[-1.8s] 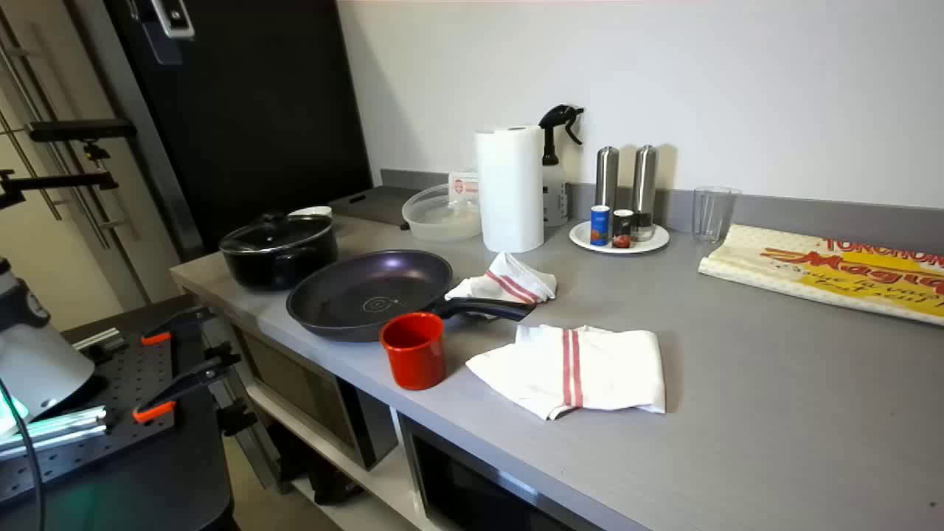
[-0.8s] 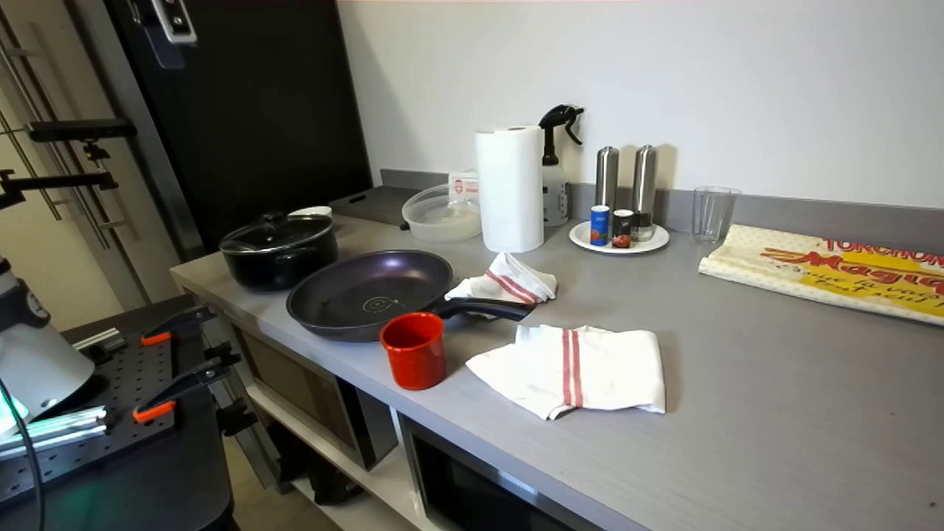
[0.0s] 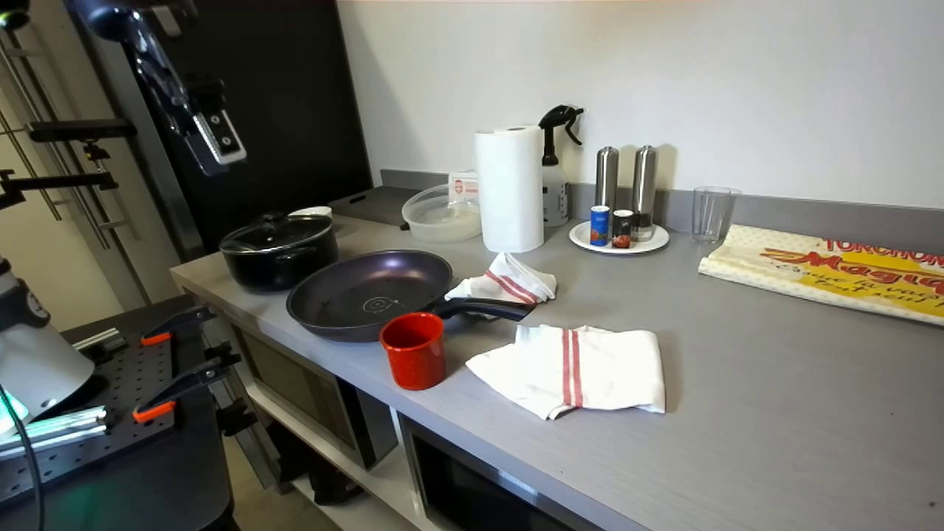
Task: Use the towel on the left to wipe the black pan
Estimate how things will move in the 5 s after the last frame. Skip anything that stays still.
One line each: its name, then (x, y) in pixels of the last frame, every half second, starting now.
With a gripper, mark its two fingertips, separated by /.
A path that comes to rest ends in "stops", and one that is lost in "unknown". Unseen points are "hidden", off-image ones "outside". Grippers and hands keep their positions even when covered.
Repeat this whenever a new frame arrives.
gripper: (236, 158)/(222, 171) (263, 250)/(246, 252) (270, 291)/(252, 287) (270, 290)/(252, 287) (299, 272)/(273, 273) (379, 209)/(339, 221) (444, 189)/(404, 192) (486, 204)/(450, 198) (508, 237)/(480, 221) (509, 265)/(489, 244) (516, 288)/(501, 265)

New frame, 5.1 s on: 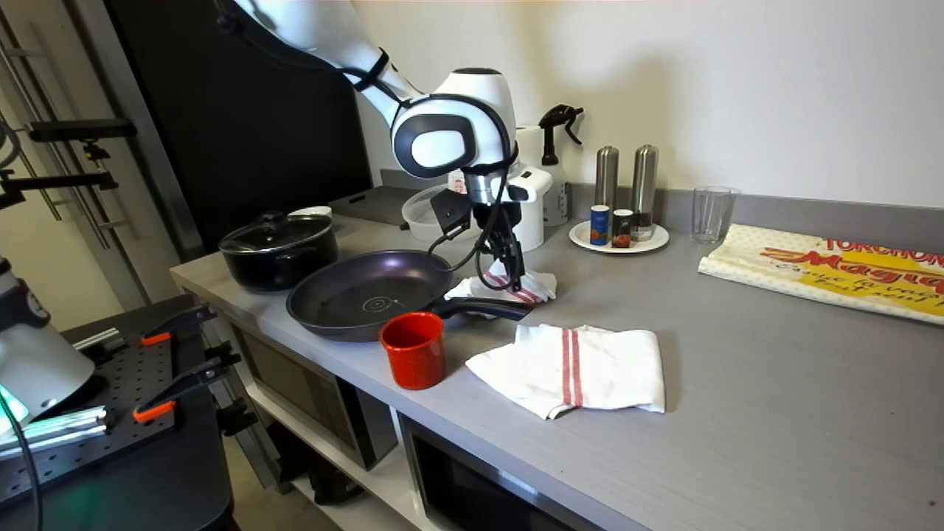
crumpled white towel with red stripes: (503, 286) (503, 291) (503, 291) (504, 291) (501, 279) (463, 247) (410, 215) (348, 235) (341, 247) (343, 262) (352, 273)
gripper: (516, 290)/(502, 267) (510, 299)/(497, 276) (506, 298)/(494, 278) (503, 299)/(499, 292) (504, 287)/(501, 283) (486, 236)/(482, 234) (417, 204)/(411, 204) (353, 226)/(347, 227) (349, 243)/(342, 244) (349, 251)/(342, 252) (355, 264)/(349, 264)

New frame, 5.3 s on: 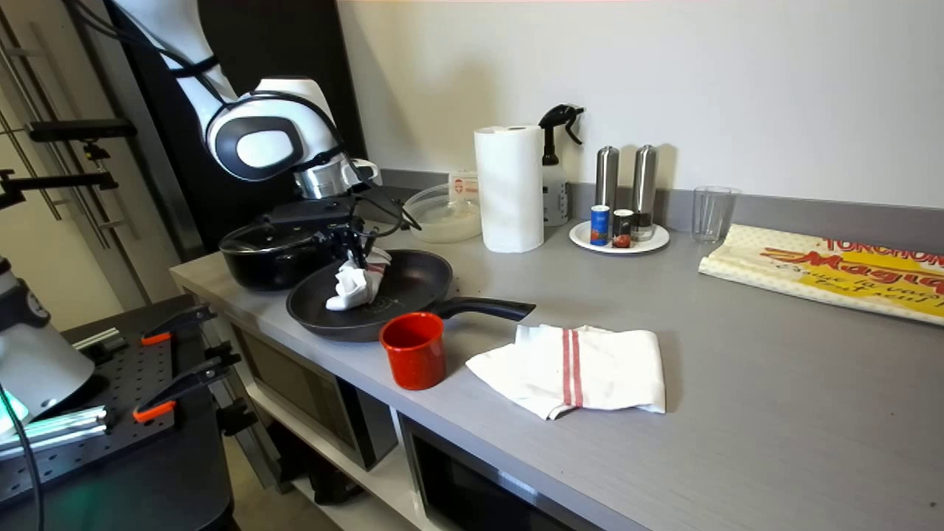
crumpled white towel with red stripes: (358, 280) (354, 289) (348, 283) (375, 287) (396, 290) (380, 286) (364, 281) (345, 283) (325, 292) (317, 293) (317, 292)
gripper: (365, 273)/(358, 274) (366, 289)/(359, 289) (358, 285)/(351, 286) (370, 285)/(364, 285) (413, 289)/(407, 289) (412, 287)/(407, 287) (383, 278)/(377, 278) (355, 281)/(349, 282) (334, 294)/(328, 295) (325, 298)/(318, 299) (325, 293)/(318, 294)

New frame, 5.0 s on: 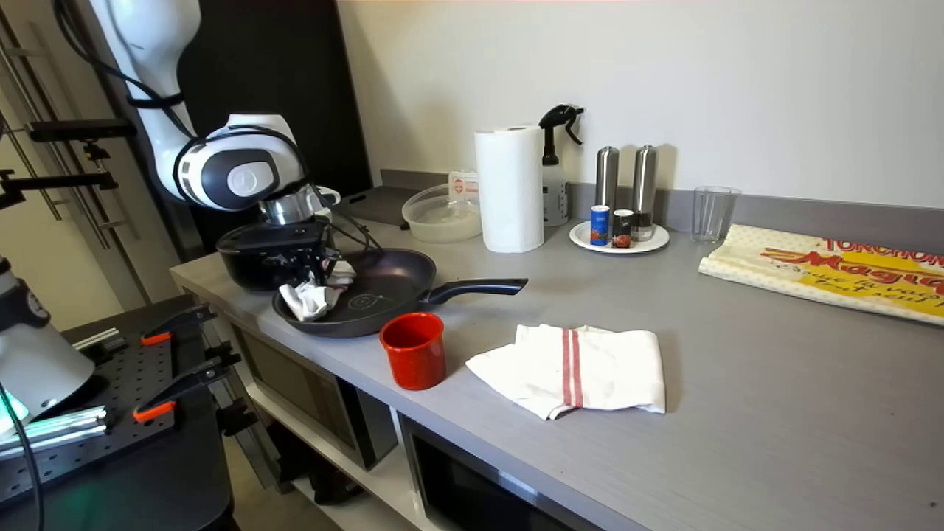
crumpled white towel with red stripes: (317, 292) (330, 283) (334, 278) (328, 281) (329, 286) (329, 286) (322, 286) (314, 286) (318, 284) (354, 282) (378, 272)
gripper: (325, 293)/(318, 294) (342, 283)/(336, 284) (347, 279)/(341, 281) (337, 282)/(331, 283) (338, 283)/(332, 284) (338, 282)/(332, 283) (330, 283)/(323, 284) (322, 283)/(315, 284) (327, 281)/(320, 282) (361, 278)/(355, 278) (384, 270)/(378, 271)

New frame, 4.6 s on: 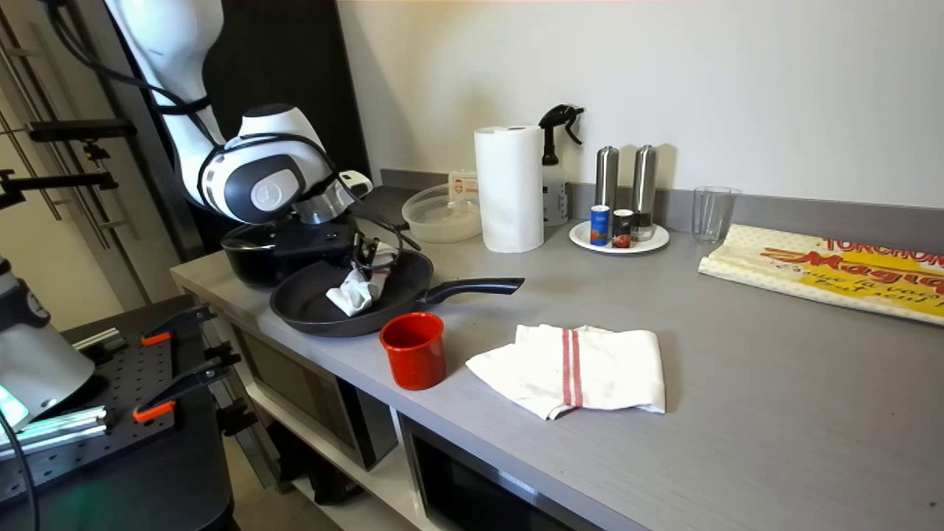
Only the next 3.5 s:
crumpled white towel with red stripes: (363, 282) (382, 269) (400, 244) (428, 233) (463, 234) (492, 243) (504, 260) (509, 264)
gripper: (368, 278)/(362, 279) (387, 266)/(381, 266) (404, 232)/(399, 233) (432, 208)/(426, 208) (473, 203)/(467, 202) (496, 240)/(491, 238) (516, 257)/(501, 249) (523, 257)/(491, 243)

